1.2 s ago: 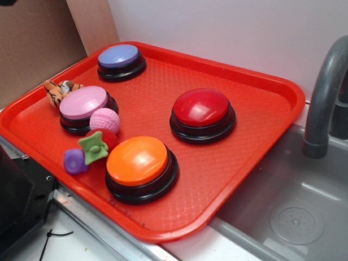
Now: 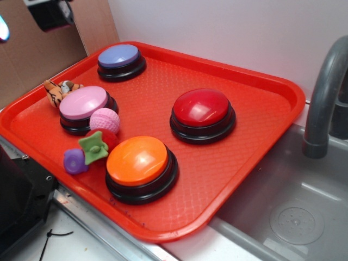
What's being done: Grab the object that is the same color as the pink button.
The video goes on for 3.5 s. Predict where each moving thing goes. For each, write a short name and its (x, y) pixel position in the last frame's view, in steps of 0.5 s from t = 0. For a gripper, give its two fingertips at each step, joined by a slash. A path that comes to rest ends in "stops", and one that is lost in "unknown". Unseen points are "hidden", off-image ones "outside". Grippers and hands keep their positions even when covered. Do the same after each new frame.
pink dimpled ball: (104, 122) (104, 122) (104, 122) (105, 122) (105, 122) (102, 113) (88, 69) (74, 25)
black robot gripper: (0, 40)/(56, 25) (29, 80)/(82, 54) (53, 110)/(101, 80) (65, 121)/(110, 95) (77, 127)/(117, 106) (83, 122)/(119, 106) (68, 71)/(102, 63) (52, 20)/(85, 19)

